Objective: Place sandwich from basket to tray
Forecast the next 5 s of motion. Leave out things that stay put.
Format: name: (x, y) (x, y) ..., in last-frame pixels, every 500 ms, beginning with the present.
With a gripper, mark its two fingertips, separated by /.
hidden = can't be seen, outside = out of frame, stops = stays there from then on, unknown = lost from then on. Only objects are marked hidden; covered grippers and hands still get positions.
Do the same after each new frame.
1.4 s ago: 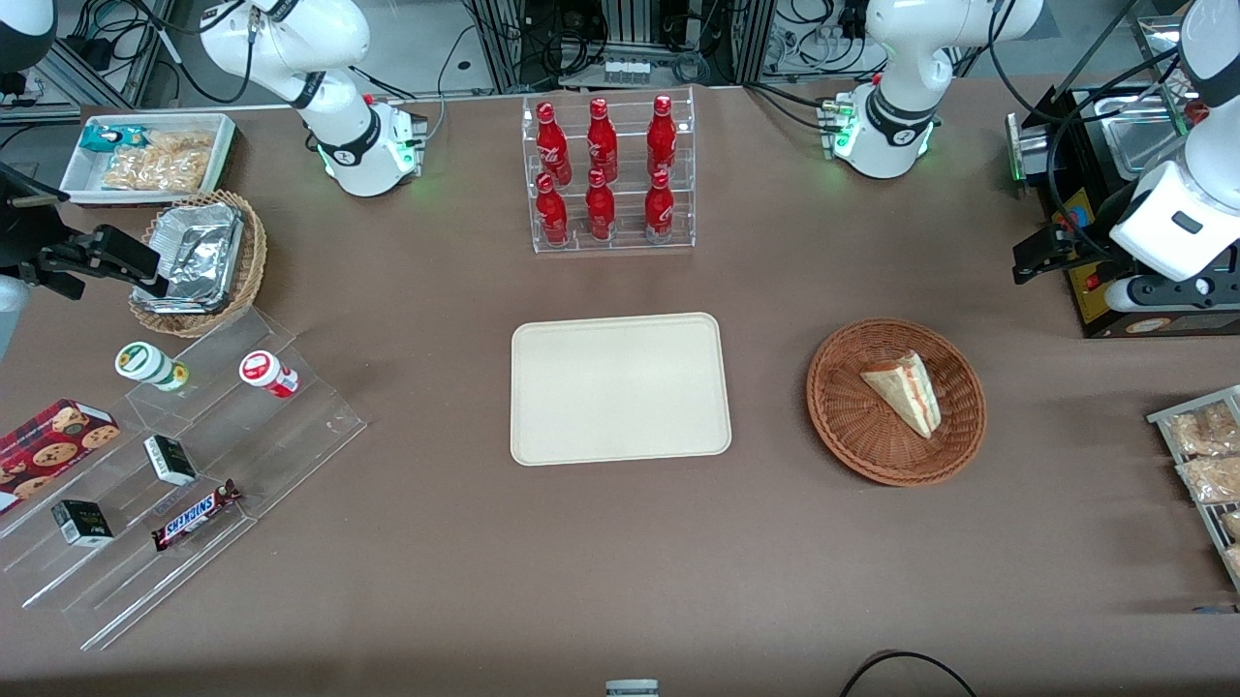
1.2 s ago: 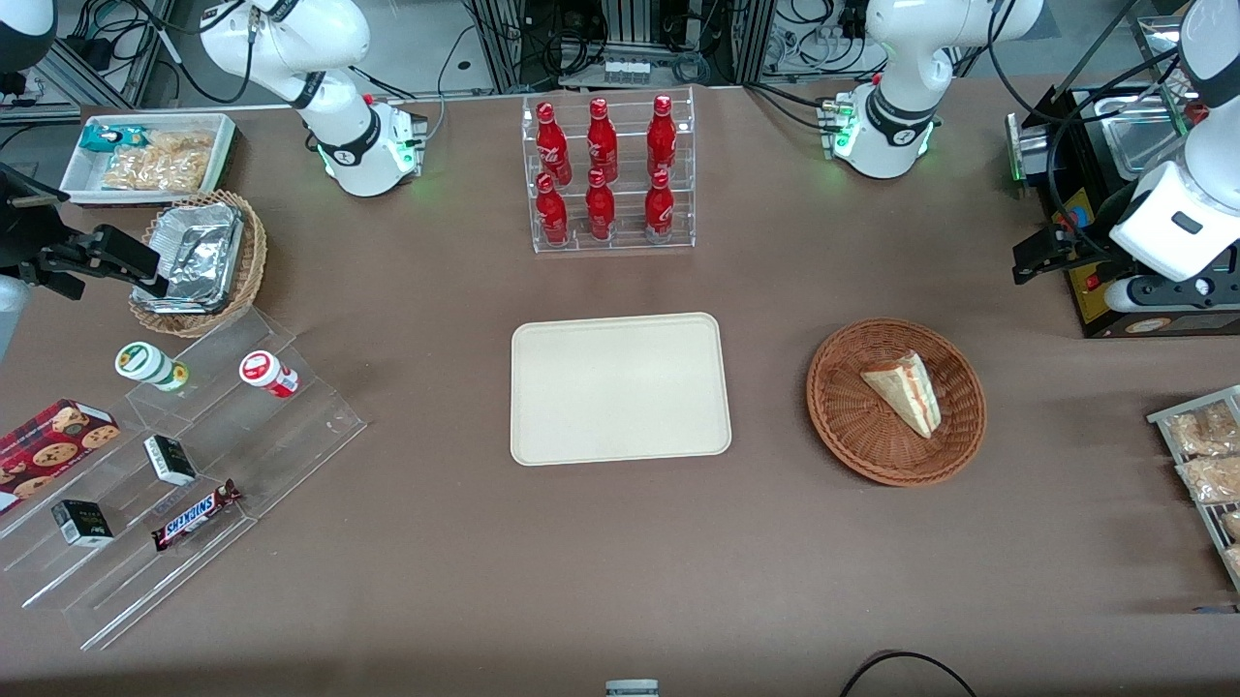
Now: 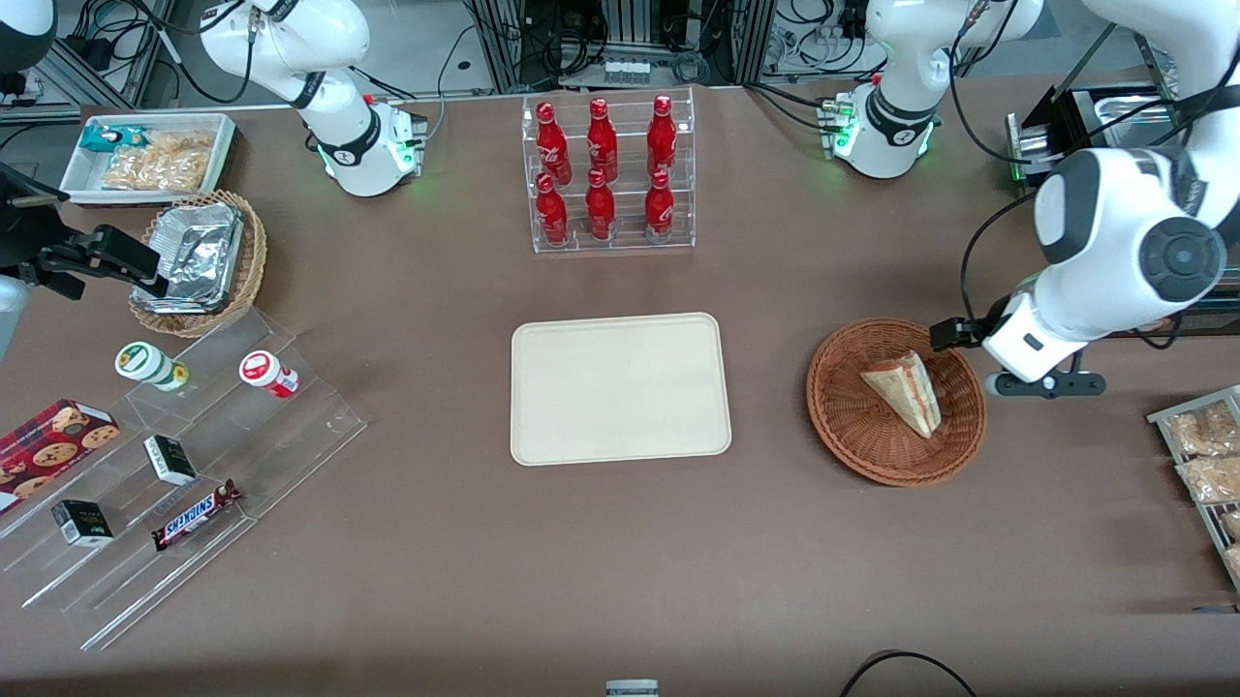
triangular sandwich: (905, 391) (905, 391) (905, 391) (905, 391) (902, 392) (888, 395) (874, 398) (798, 406) (712, 415) (658, 401) (614, 383)
gripper: (938, 345)/(999, 345) (902, 368)/(955, 356) (907, 378)/(944, 344) (900, 390)/(931, 352) (881, 396)/(910, 362) (894, 372)/(909, 364) (883, 362)/(892, 362) (802, 377)/(811, 378) (710, 384)/(719, 383) (642, 370)/(650, 369) (611, 355)/(619, 355)

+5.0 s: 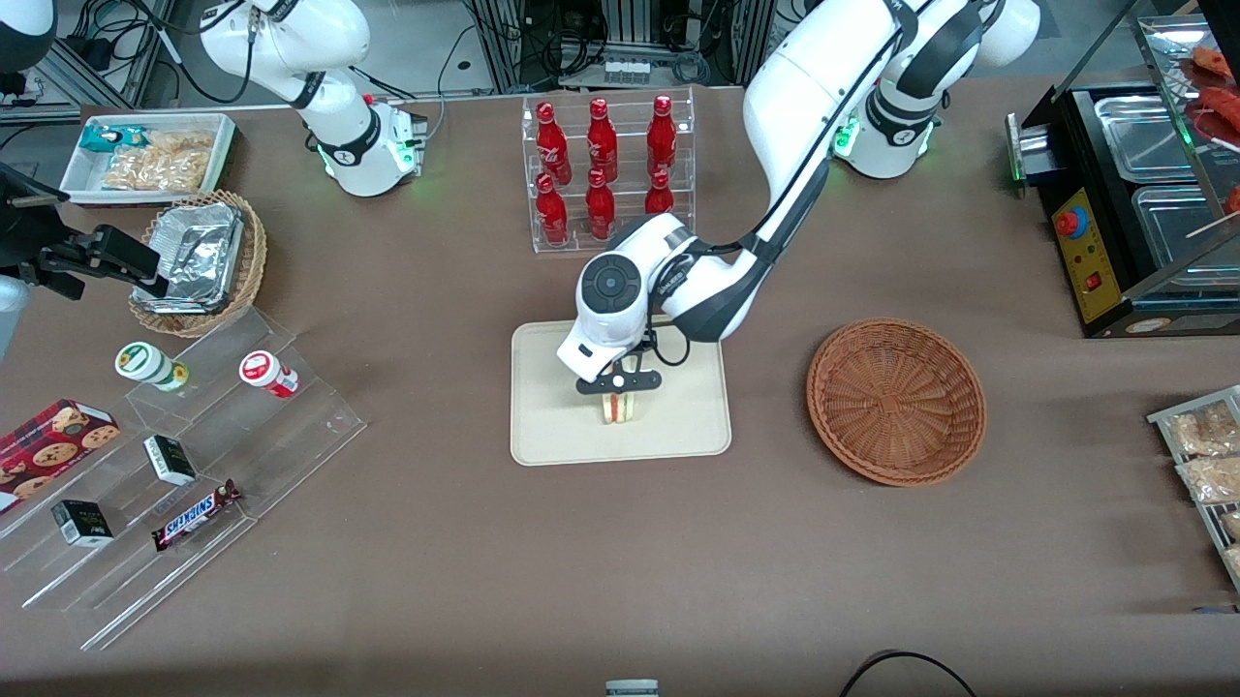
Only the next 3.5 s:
gripper: (612, 356)/(620, 355) (607, 357)/(624, 356) (579, 361)/(631, 355) (617, 368)/(674, 356) (707, 371)/(764, 354) (805, 373)/(867, 359) (886, 322)/(953, 314) (973, 279)/(1047, 279)

